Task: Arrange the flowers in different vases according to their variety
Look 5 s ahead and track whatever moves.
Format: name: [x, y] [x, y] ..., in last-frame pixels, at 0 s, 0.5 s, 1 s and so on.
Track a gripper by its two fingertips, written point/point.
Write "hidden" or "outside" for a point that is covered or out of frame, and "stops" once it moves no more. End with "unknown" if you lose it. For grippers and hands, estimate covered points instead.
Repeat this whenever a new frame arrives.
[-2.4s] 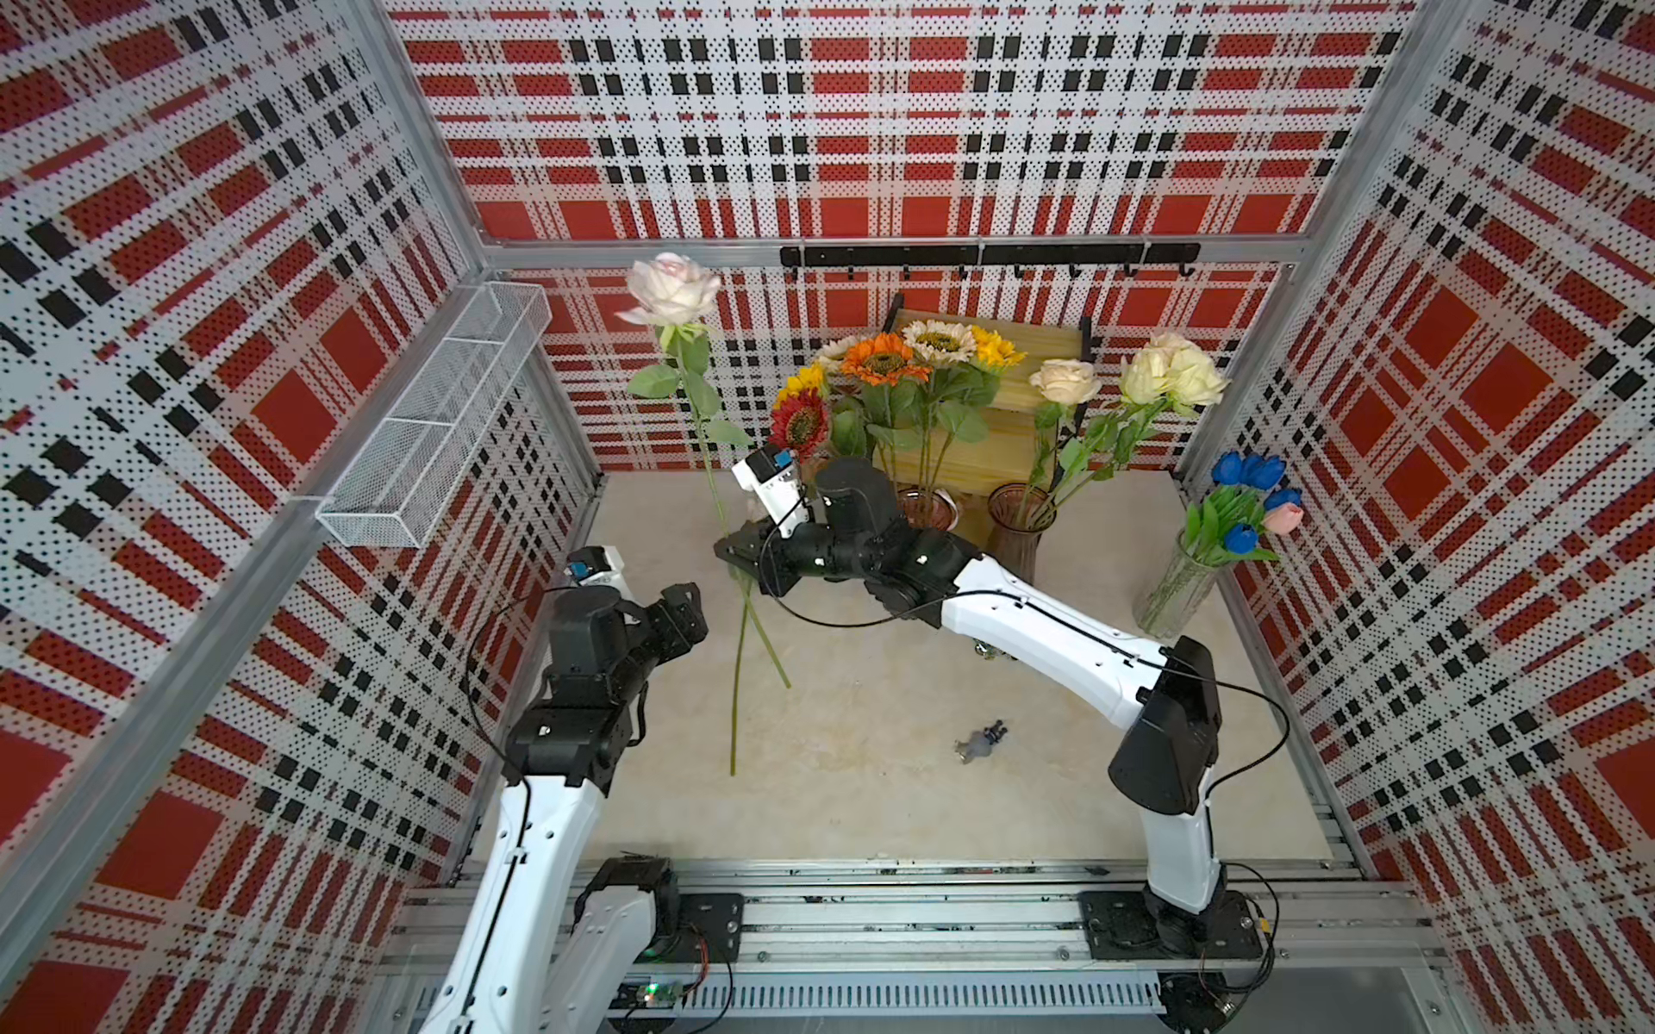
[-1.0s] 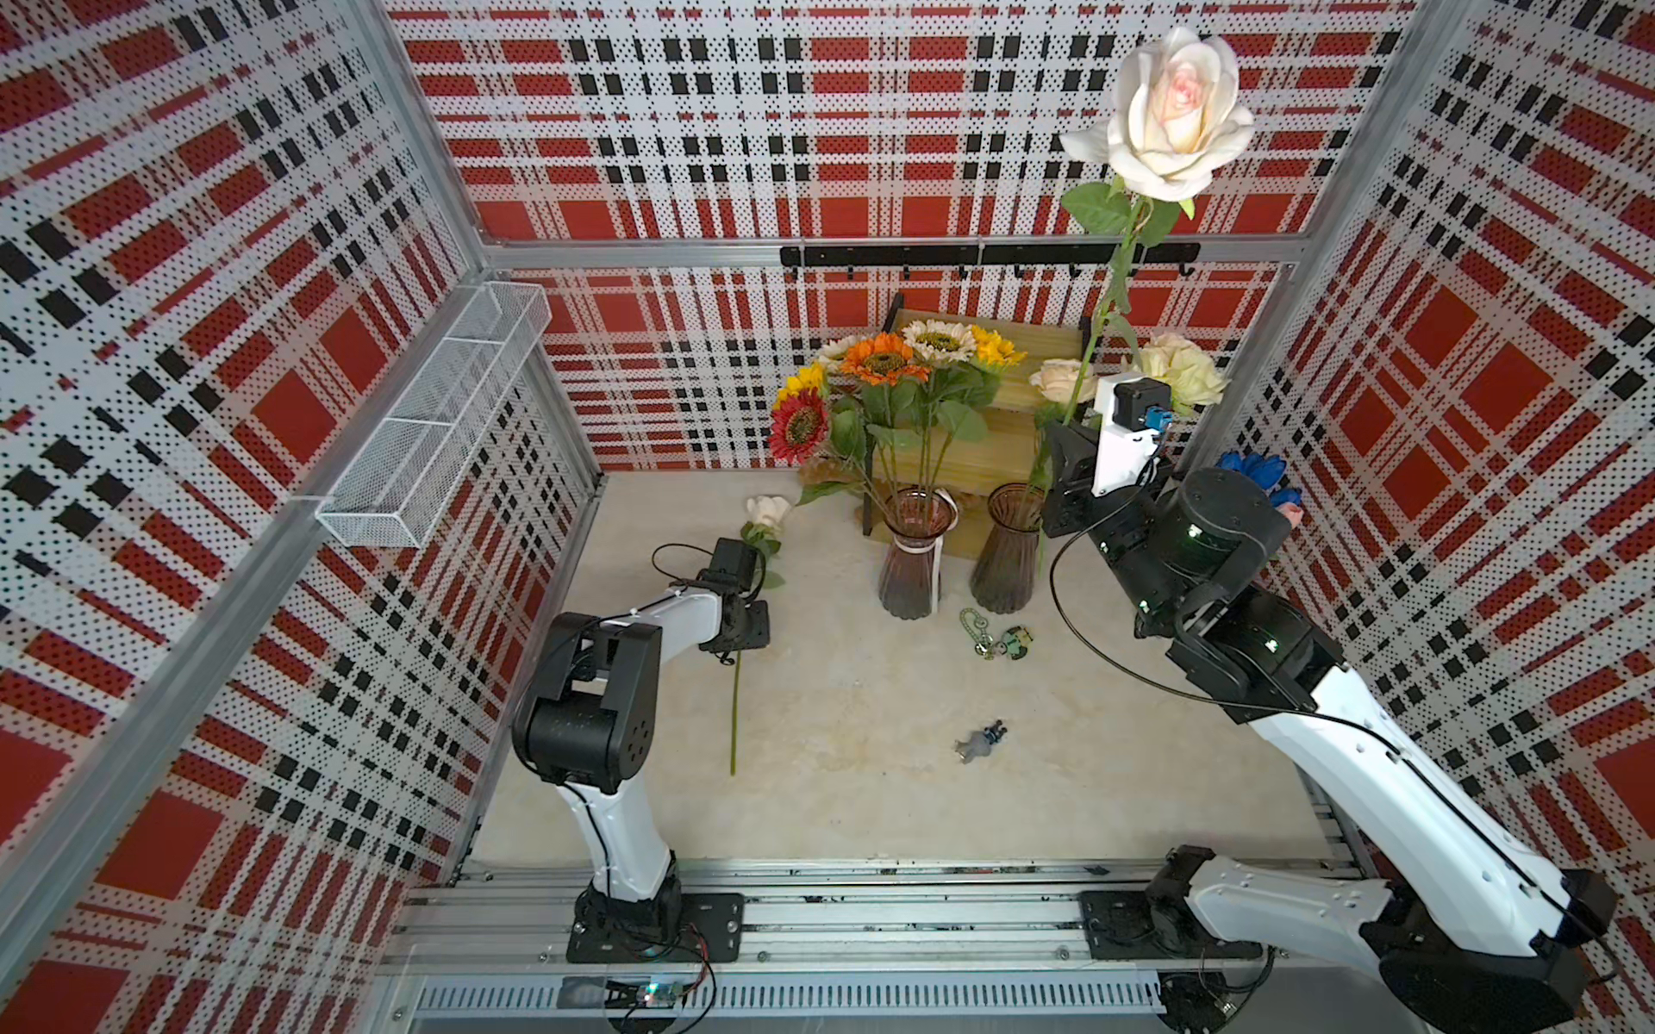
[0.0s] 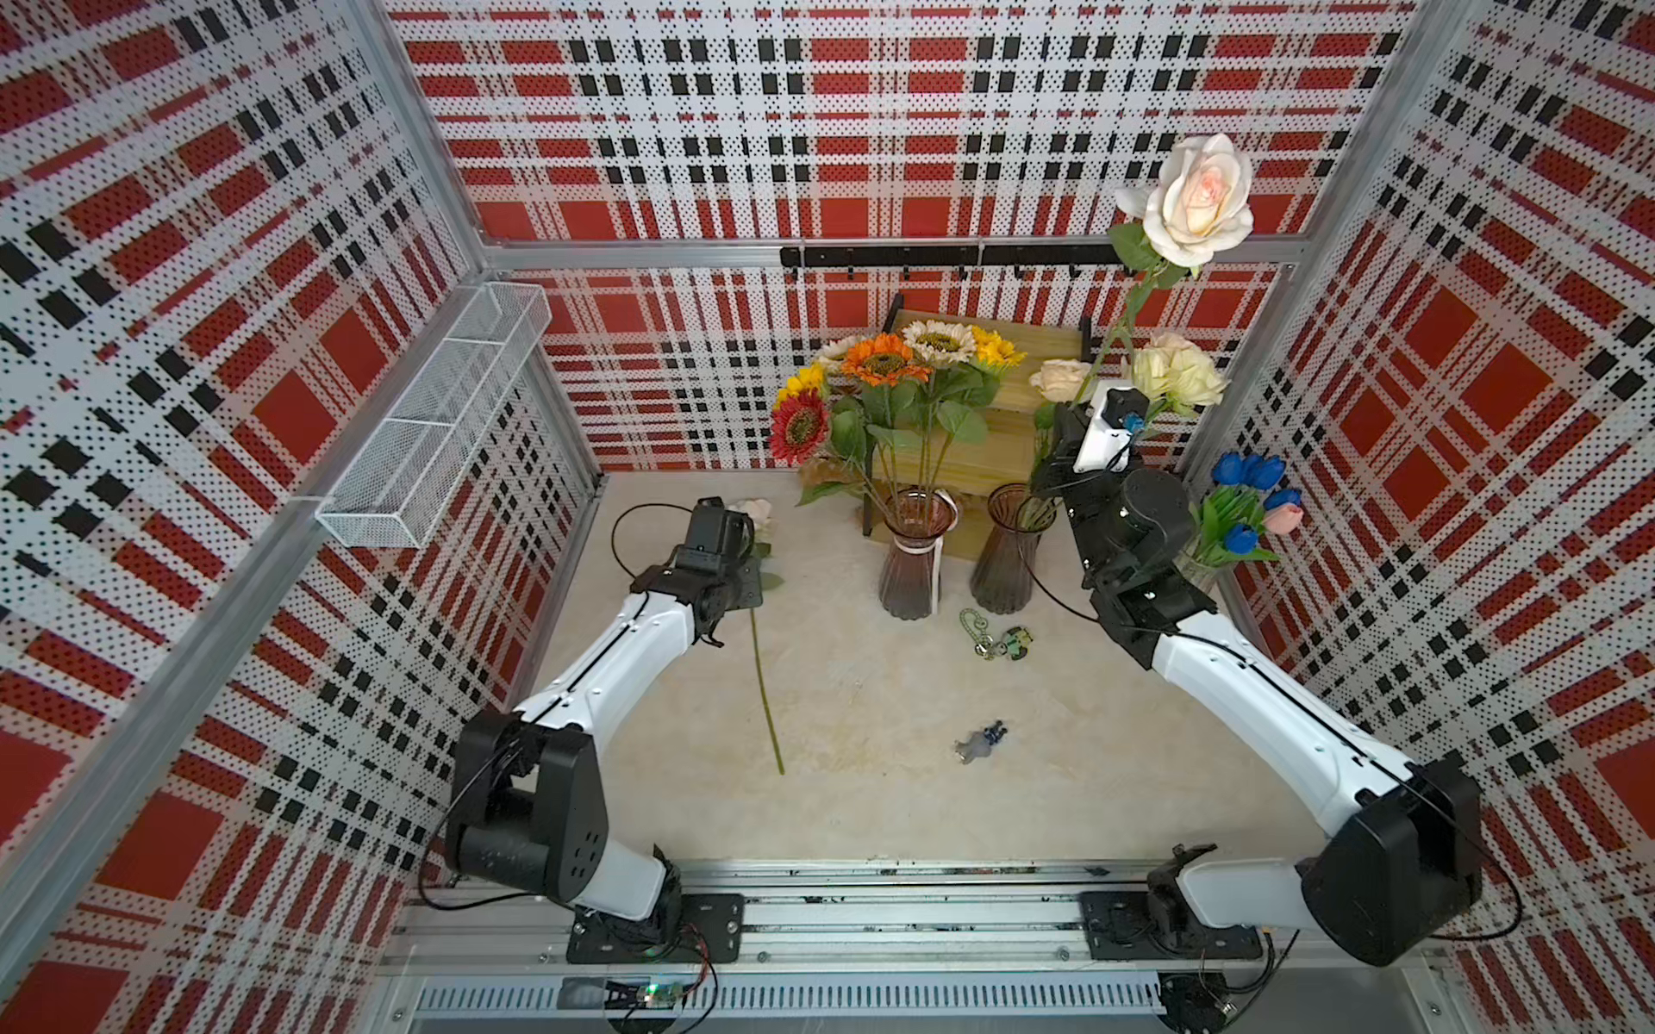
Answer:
pale pink rose: [1151, 305] [1081, 353] [1027, 458] [998, 460] stops
cream rose with pink centre: [758, 615] [758, 615] [758, 615] [758, 615] [760, 613] [741, 566] [732, 546] [733, 555] [737, 559] [734, 548] [723, 474]
robot's left gripper: [732, 582]/[734, 582] [717, 592]/[735, 589] [732, 628]/[753, 626] [744, 634]/[762, 632] [757, 612]/[758, 612] [741, 583]/[742, 583] [724, 558]/[725, 558] [729, 569]/[730, 568] [733, 576]/[734, 576] [689, 582]/[742, 562] [635, 650]/[689, 615]
robot's right gripper: [1059, 407]/[1067, 407] [1033, 417]/[1040, 417] [1003, 451]/[1074, 455] [1019, 493]/[1089, 499] [1034, 533]/[1104, 539] [905, 607]/[967, 593] [782, 637]/[818, 622] [738, 620]/[761, 611] [726, 610]/[738, 606] [722, 600]/[726, 599] [699, 565]/[703, 562]

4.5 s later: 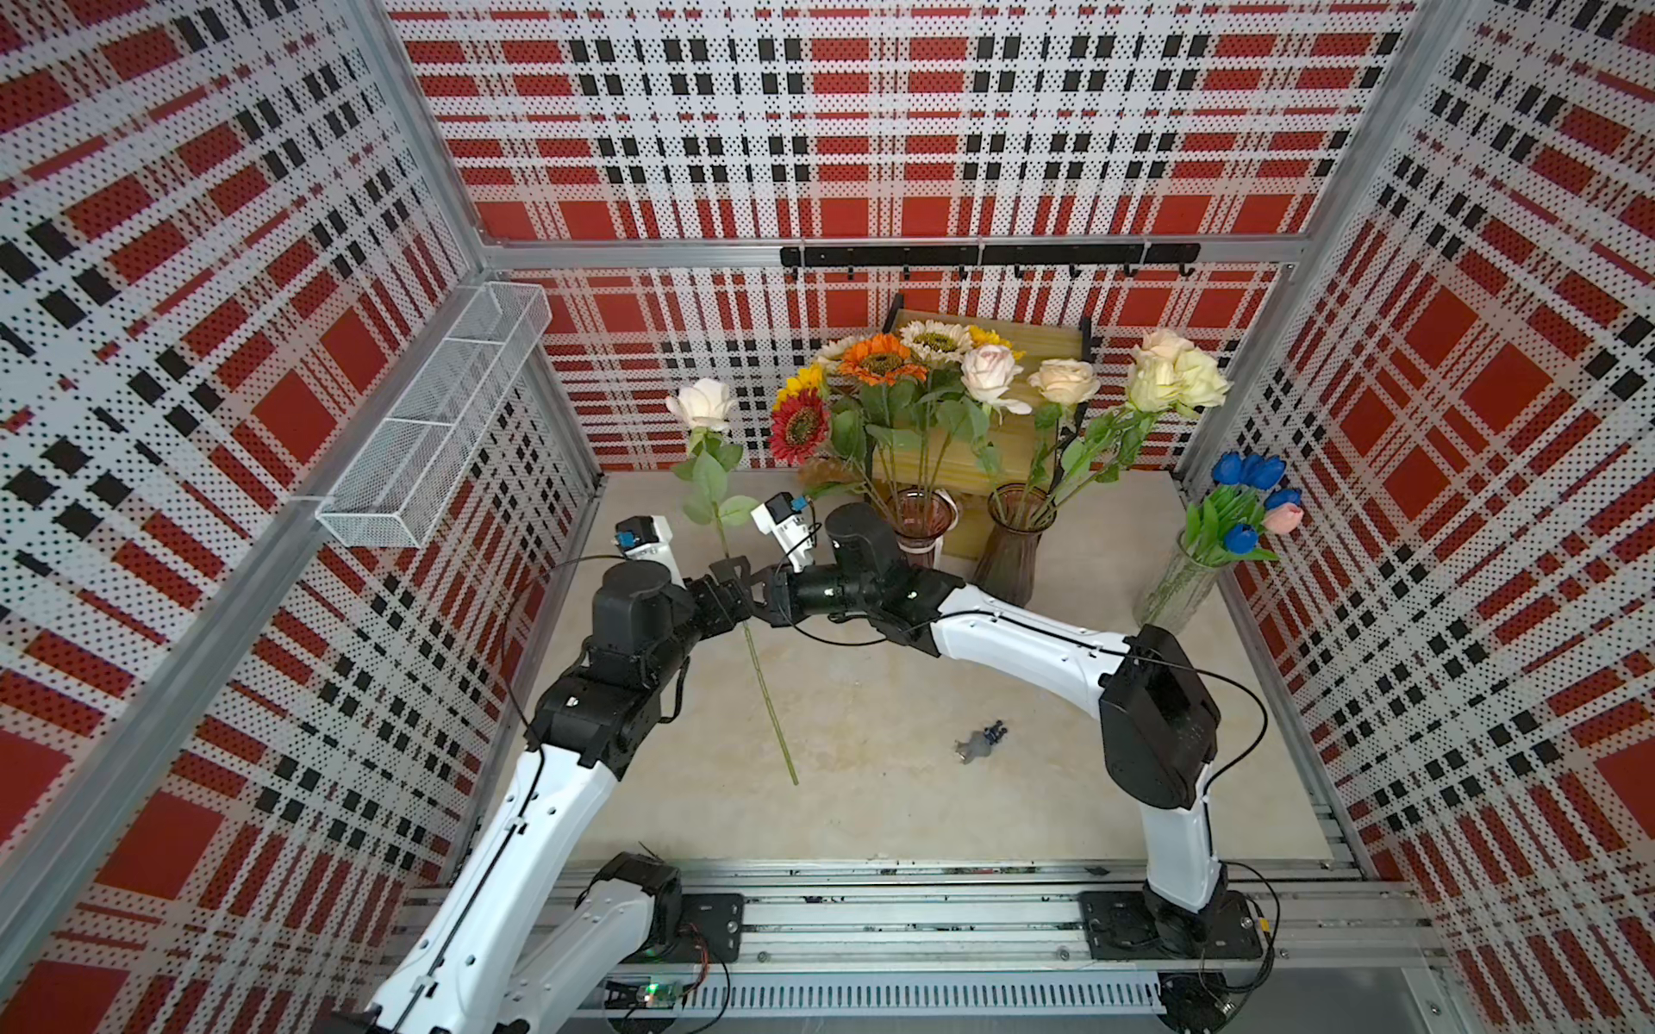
cream rose with pink centre: [734, 548] [723, 474] [899, 289] [1124, 285] [1093, 301] [1036, 327] [1021, 390] [1011, 434] stops
robot's left gripper: [689, 582]/[742, 562] [635, 650]/[689, 615] [651, 663]/[703, 627] [655, 659]/[706, 623] [655, 655]/[706, 619] [657, 655]/[708, 620] [658, 655]/[708, 620] [657, 649]/[708, 614] [630, 600]/[697, 575] [620, 644]/[686, 622] [629, 612]/[695, 596]
robot's right gripper: [722, 600]/[726, 599] [699, 565]/[703, 562] [924, 415]/[932, 411] [1091, 396]/[1100, 396] [1040, 380]/[1048, 379] [1028, 375]/[1036, 374] [997, 428]/[1057, 422] [997, 496]/[1071, 498] [1032, 536]/[1110, 540] [1098, 575]/[1175, 589] [1127, 606]/[1199, 623]

